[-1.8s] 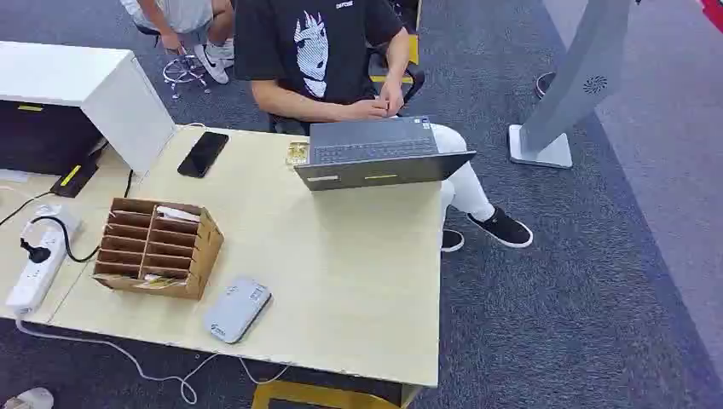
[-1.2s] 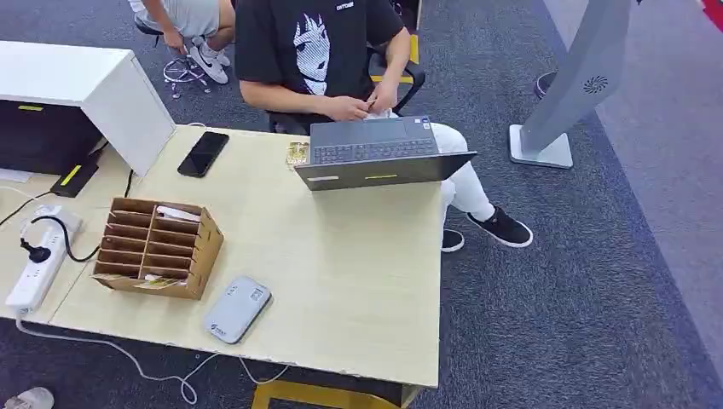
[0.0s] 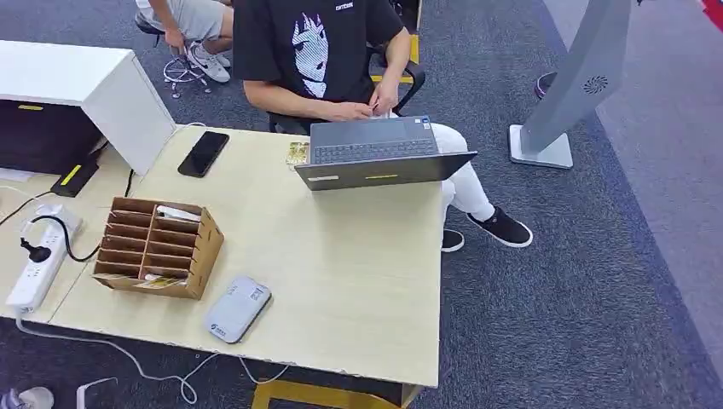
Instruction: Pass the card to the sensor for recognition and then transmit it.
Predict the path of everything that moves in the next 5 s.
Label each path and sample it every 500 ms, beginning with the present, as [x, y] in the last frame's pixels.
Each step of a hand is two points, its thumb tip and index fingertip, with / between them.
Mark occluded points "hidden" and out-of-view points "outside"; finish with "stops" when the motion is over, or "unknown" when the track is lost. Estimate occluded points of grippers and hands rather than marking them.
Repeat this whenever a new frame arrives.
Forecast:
pale patterned card: [378, 113] [378, 112] [378, 111] [376, 108] [353, 90] [260, 100] [141, 150] [65, 183] [58, 160] [56, 147] [54, 137]
robot hand: outside outside outside [40, 361]/[7, 395] [38, 324]/[2, 356] [46, 262]/[1, 276] [57, 226]/[9, 189] [65, 208]/[18, 127] [58, 183]/[14, 103] [49, 164]/[27, 118] [41, 151]/[38, 138]
human hand on the left: [368, 106]/[373, 114] [369, 107]/[374, 114] [370, 107]/[375, 114] [368, 105]/[372, 112] [343, 88]/[345, 95] [250, 92]/[249, 104] [135, 132]/[128, 142] [62, 161]/[50, 164] [56, 142]/[41, 145] [53, 132]/[38, 135] [57, 123]/[45, 127]

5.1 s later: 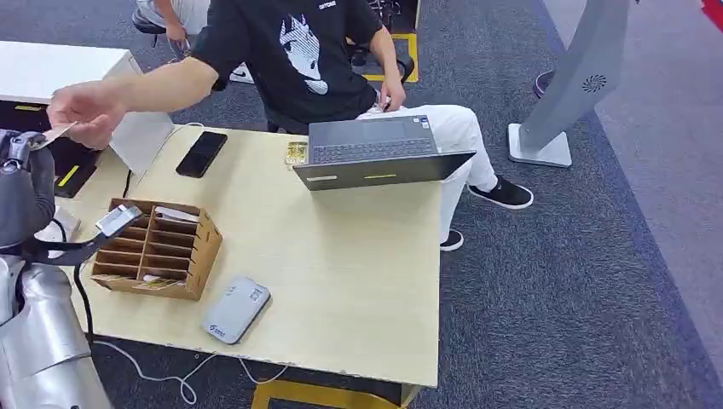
pale patterned card: [52, 136] [43, 136] [179, 189] [206, 218] [229, 246] [233, 267] [235, 284] [234, 291] [234, 291] [207, 275] [159, 246]
robot hand: [41, 150]/[37, 138] [35, 150]/[32, 139] [172, 194]/[165, 184] [199, 221]/[194, 211] [223, 247]/[219, 236] [228, 269]/[226, 256] [230, 286]/[228, 273] [228, 293]/[227, 280] [229, 294]/[228, 281] [203, 276]/[199, 264] [154, 250]/[150, 240]
human hand on the left: [61, 121]/[53, 125] [364, 88]/[373, 93] [369, 99]/[376, 110] [369, 99]/[377, 110] [368, 98]/[378, 111] [368, 98]/[378, 111] [368, 98]/[378, 112] [368, 98]/[378, 112] [368, 98]/[378, 111] [345, 88]/[355, 92] [230, 141]/[243, 153]
human hand on the right: [382, 103]/[386, 111] [372, 96]/[369, 107] [371, 96]/[375, 106] [372, 96]/[377, 106] [373, 96]/[378, 106] [373, 96]/[378, 106] [373, 96]/[378, 107] [372, 96]/[378, 107] [371, 96]/[377, 106] [373, 97]/[380, 105] [377, 97]/[383, 104]

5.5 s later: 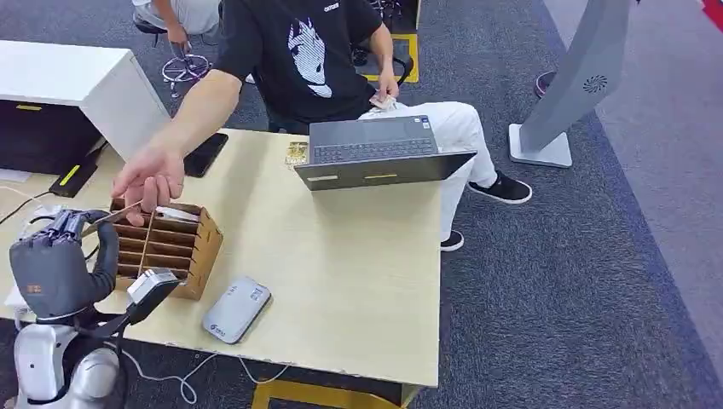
pale patterned card: [111, 218] [162, 185] [214, 151] [294, 149] [293, 149] [294, 149] [292, 145] [287, 138] [290, 141] stops
robot hand: [105, 225]/[102, 215] [107, 213]/[78, 184] [110, 201]/[55, 153] [110, 198]/[33, 132] [106, 191]/[95, 130] [48, 184]/[84, 120] [15, 194]/[53, 132] [21, 213]/[59, 156] [70, 234]/[96, 171] [118, 254]/[132, 187] [151, 258]/[161, 190]
human hand on the left: [116, 194]/[132, 215] [161, 168]/[170, 186] [206, 143]/[207, 157] [287, 139]/[279, 147] [293, 136]/[285, 148] [297, 136]/[288, 152] [296, 130]/[291, 150] [290, 123]/[288, 144] [294, 126]/[291, 147] [299, 129]/[293, 149] [300, 129]/[294, 150]
human hand on the right: [381, 96]/[386, 103] [376, 96]/[383, 102] [372, 95]/[380, 102] [367, 95]/[375, 102] [365, 99]/[372, 107] stops

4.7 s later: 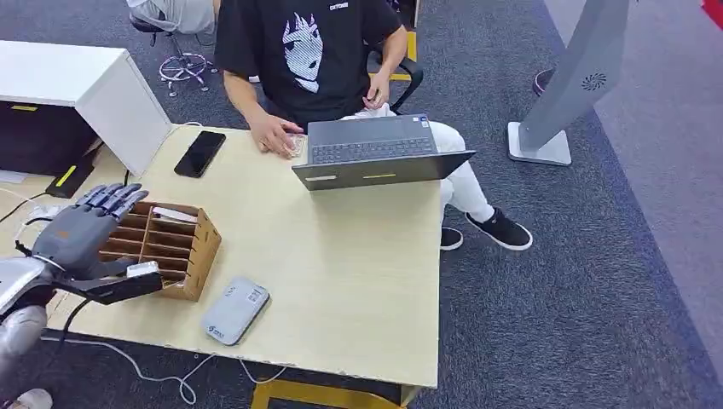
robot hand: [138, 262]/[147, 193] [160, 255]/[171, 189] [165, 256]/[173, 190] [158, 254]/[168, 188] [157, 244]/[167, 177] [165, 224]/[172, 158] [171, 228]/[177, 163] [169, 230]/[176, 167] [168, 233]/[175, 172] [166, 224]/[172, 190] [164, 218]/[171, 201]

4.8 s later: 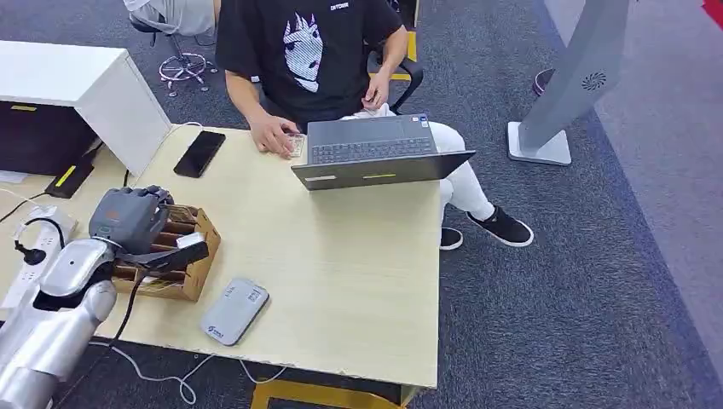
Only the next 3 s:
tan card: [176, 214] [176, 213] [153, 191] [62, 106] [59, 102] [56, 98] [207, 68]
robot hand: [164, 218]/[171, 201] [164, 218]/[170, 201] [140, 196]/[146, 180] [49, 112]/[53, 101] [43, 109]/[46, 96] [37, 105]/[40, 92] [83, 125]/[51, 72]
human hand on the left: [298, 129]/[294, 150] [298, 129]/[294, 150] [297, 128]/[292, 149] [272, 122]/[265, 142] [172, 108]/[163, 124] [71, 94]/[61, 106] [205, 64]/[212, 75]

